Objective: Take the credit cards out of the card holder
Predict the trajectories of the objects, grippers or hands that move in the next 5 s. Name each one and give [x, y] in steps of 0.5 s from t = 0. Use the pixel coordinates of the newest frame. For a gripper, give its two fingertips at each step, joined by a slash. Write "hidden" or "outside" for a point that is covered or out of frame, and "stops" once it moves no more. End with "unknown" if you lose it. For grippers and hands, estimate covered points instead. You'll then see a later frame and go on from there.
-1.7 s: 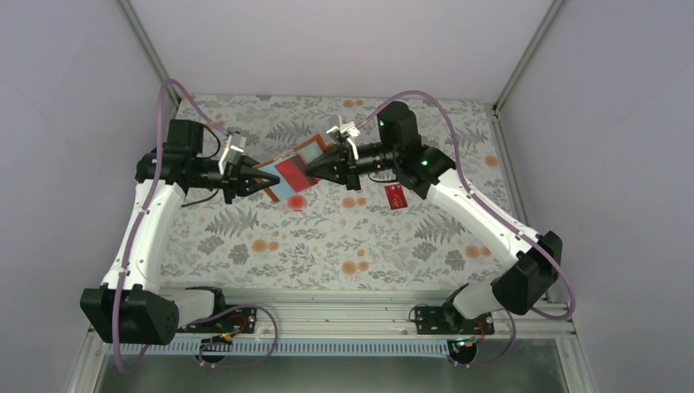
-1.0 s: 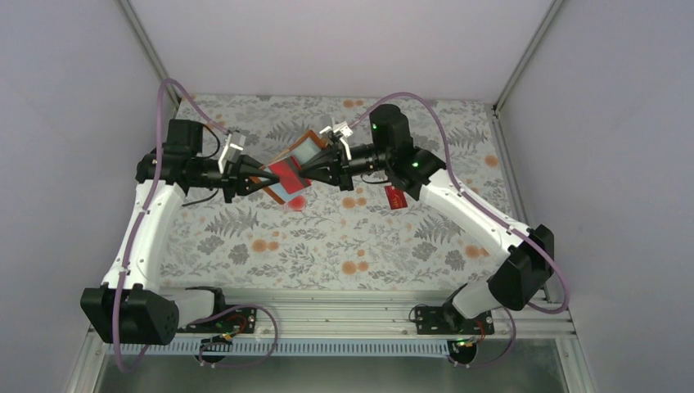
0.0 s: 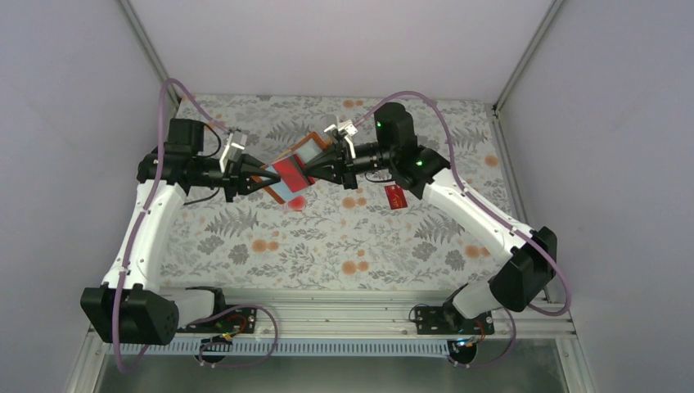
brown card holder with blue sleeves: [293, 168] [295, 165] [290, 158] [280, 151] [282, 153] [284, 154] [285, 155] [286, 155] [286, 156] [295, 167] [302, 179]
red card with dark stripe: [294, 173] [331, 144] [354, 127] hidden hidden [396, 196] stops
robot's left gripper: [280, 175]/[280, 176] [281, 173]/[281, 174] [271, 160]/[272, 160] [266, 155]/[266, 155] [267, 157]/[268, 157] [269, 158]/[269, 159] [270, 159]/[271, 159] [271, 159]/[271, 160] [271, 159]/[271, 160] [275, 166]/[275, 166] [286, 178]/[286, 179]
robot's right gripper: [304, 170]/[304, 169] [325, 155]/[325, 154] [389, 127]/[390, 127] [400, 170]/[401, 170] [400, 188]/[401, 188] [394, 191]/[394, 191] [394, 192]/[395, 192] [394, 192]/[395, 192] [378, 197]/[397, 187] [333, 159]/[355, 138] [316, 173]/[327, 146]

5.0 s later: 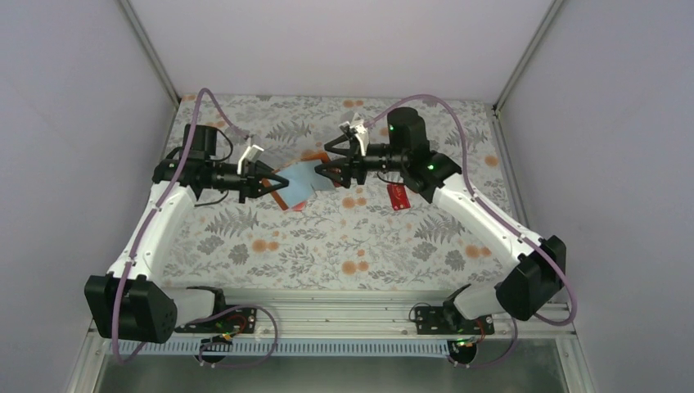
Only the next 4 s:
brown card holder with blue sleeves: [303, 180] [326, 183] [333, 205] [340, 227] [344, 241] stops
robot's left gripper: [288, 180]/[288, 181] [276, 162]/[288, 181] [265, 156]/[281, 173] [240, 143]/[266, 155] [222, 167]/[252, 172] [223, 175]/[255, 180] [214, 168]/[247, 172] stops
robot's right gripper: [315, 169]/[324, 148] [341, 170]/[341, 170] [351, 220]/[359, 223] [426, 144]/[446, 155] [463, 170]/[490, 181] [443, 183]/[475, 186] [434, 177]/[466, 176] [432, 175]/[464, 173] [428, 177]/[459, 174]

